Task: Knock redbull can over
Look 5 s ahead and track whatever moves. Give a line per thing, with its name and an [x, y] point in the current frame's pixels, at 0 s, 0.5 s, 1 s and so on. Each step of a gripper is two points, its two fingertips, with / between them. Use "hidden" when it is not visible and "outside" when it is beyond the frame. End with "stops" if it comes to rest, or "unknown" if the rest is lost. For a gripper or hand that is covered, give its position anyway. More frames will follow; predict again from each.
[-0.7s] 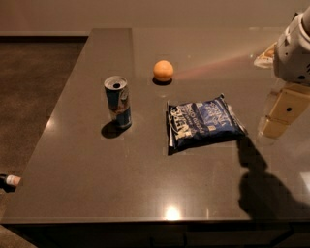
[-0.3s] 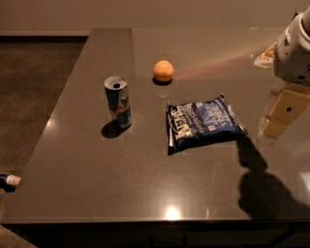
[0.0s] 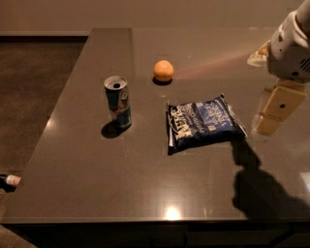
blue and silver Red Bull can: [119, 102] [119, 102] [119, 102] [119, 102] [119, 102] [119, 102] [119, 99] [119, 95] [123, 92] [128, 91] [129, 95]
robot gripper: [259, 138]/[248, 62] [225, 135]/[214, 62] [188, 131]/[180, 63] [155, 127]/[151, 65] [132, 123]/[132, 66] [120, 119]/[121, 71] [114, 111]/[116, 73] [113, 100]/[114, 74] [116, 96]/[117, 75] [121, 98]/[122, 78] [123, 105]/[123, 84]

